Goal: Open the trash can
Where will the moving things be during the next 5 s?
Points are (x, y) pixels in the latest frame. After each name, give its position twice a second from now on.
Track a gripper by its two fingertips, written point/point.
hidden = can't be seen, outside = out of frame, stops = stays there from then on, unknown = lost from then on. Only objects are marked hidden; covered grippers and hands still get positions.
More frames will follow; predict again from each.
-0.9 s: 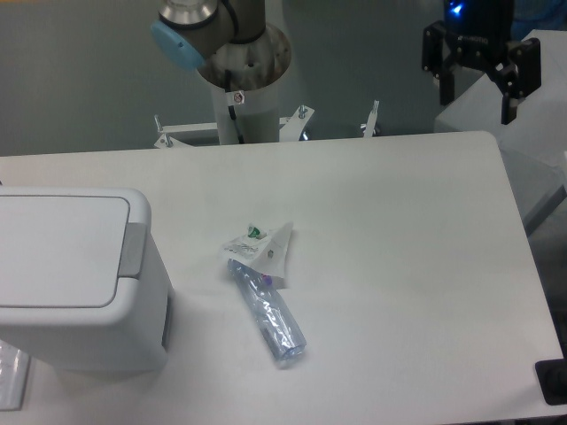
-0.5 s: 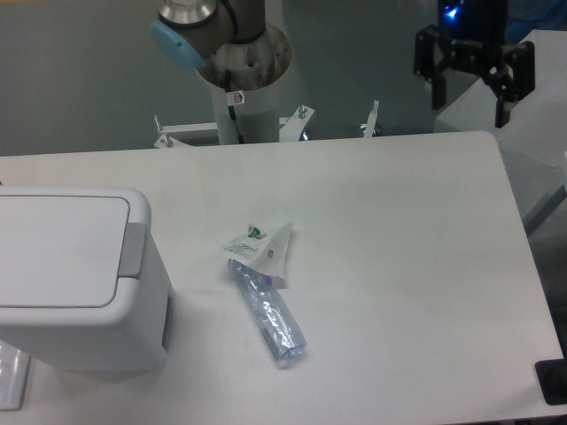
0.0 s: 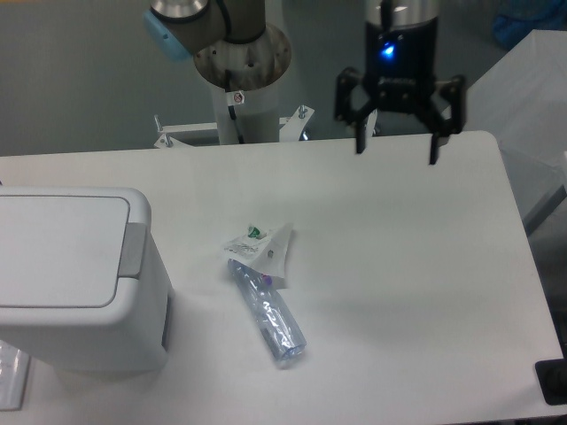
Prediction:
white trash can lid: (58, 251) (58, 251) (58, 251) (58, 251) (58, 251) (58, 251) (58, 251) (58, 251) (58, 251) (53, 244) (48, 241)
gripper: (427, 161)/(360, 152) (327, 204)/(259, 197) (230, 253)/(157, 244) (205, 264)/(134, 254) (199, 269)/(130, 257) (199, 271)/(130, 259) (200, 272)/(132, 261) (201, 274)/(134, 263) stops

